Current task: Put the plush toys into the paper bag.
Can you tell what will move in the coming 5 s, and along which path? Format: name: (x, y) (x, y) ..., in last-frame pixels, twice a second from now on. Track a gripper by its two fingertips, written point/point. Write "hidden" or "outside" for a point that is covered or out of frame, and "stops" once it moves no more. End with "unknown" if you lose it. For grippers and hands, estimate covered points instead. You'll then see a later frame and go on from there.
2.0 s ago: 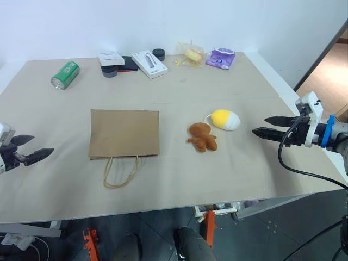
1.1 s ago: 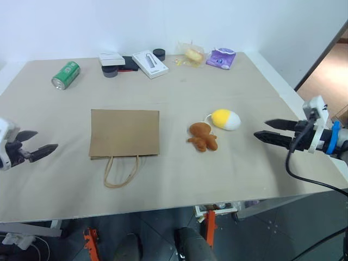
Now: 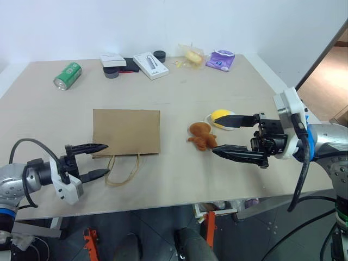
brown paper bag: (126, 133) (126, 133) (126, 133) (129, 130) (133, 126) (134, 126) (135, 127) (133, 117) (137, 121) (137, 119) (136, 118)
brown gingerbread plush toy: (203, 136) (203, 136) (203, 136) (203, 136) (203, 136) (203, 136) (203, 136) (203, 136) (203, 136) (201, 131) (186, 117)
left gripper: (110, 170)/(108, 146) (107, 165)/(104, 141) (113, 170)/(113, 147) (127, 154)/(126, 140) (139, 132)/(138, 129) (138, 122)/(137, 119) (132, 102)/(130, 100) (115, 61)/(112, 59) (134, 98)/(132, 96) (131, 91)/(129, 89) (130, 88)/(128, 86)
right gripper: (212, 150)/(213, 121) (211, 149)/(214, 121) (210, 147)/(214, 119) (195, 144)/(200, 123) (177, 142)/(185, 129) (158, 140)/(161, 137) (149, 142)/(152, 140) (153, 142)/(157, 137) (162, 136)/(173, 121) (182, 134)/(190, 125) (182, 124)/(187, 120)

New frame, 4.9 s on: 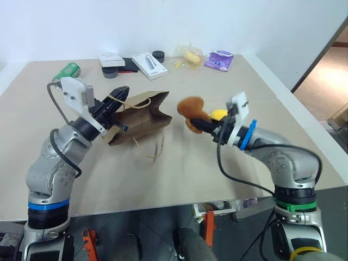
brown paper bag: (136, 117) (137, 118) (139, 115) (139, 114) (138, 112) (137, 112) (138, 112) (138, 112) (139, 111) (140, 112) (143, 113)
brown gingerbread plush toy: (195, 114) (152, 128) (149, 116) (147, 118) (146, 119) (144, 119) (145, 119) (145, 119) (147, 119) (148, 119) (152, 118)
yellow and white plush toy: (225, 120) (225, 120) (225, 120) hidden (229, 120) (211, 98) (164, 112) (131, 115) (126, 119) (127, 120) (132, 123)
left gripper: (129, 88)/(127, 86) (131, 86)/(129, 84) (135, 86)/(133, 84) (128, 76)/(126, 74) (123, 69)/(121, 67) (125, 69)/(123, 67) stops
right gripper: (190, 121)/(195, 117) (150, 135)/(153, 131) (146, 117)/(149, 111) (154, 112)/(166, 103) (216, 113)/(232, 105) (204, 95)/(212, 91) (159, 111)/(165, 106) (126, 113)/(133, 108) (123, 112)/(138, 95) (164, 152)/(165, 128) (169, 138)/(167, 120)

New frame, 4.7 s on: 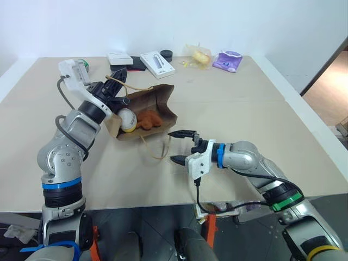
brown paper bag: (140, 113) (144, 114) (148, 115) (151, 117) (151, 117) (151, 117) (151, 117) (151, 117) (152, 118) (153, 119) (155, 120)
brown gingerbread plush toy: (148, 120) (154, 117) (160, 114) (162, 114) (162, 114) (162, 114) hidden hidden hidden hidden hidden
yellow and white plush toy: (127, 120) (135, 125) (143, 129) (145, 128) (145, 128) (145, 128) (145, 128) (145, 128) hidden hidden hidden
left gripper: (127, 69)/(125, 67) (125, 73)/(122, 71) (123, 77)/(120, 75) (130, 94)/(114, 95) (128, 126)/(113, 115) (134, 132)/(120, 119) (136, 132)/(121, 117) (140, 136)/(125, 120) (141, 138)/(129, 123) (141, 130)/(133, 122) (142, 123)/(138, 122)
right gripper: (170, 158)/(167, 134) (168, 125)/(166, 110) (166, 92)/(165, 87) (164, 120)/(171, 101) (169, 130)/(173, 124) (165, 121)/(176, 101) (171, 132)/(180, 115) (157, 137)/(159, 134) (152, 125)/(154, 123) (172, 120)/(174, 116) (192, 115)/(194, 110)

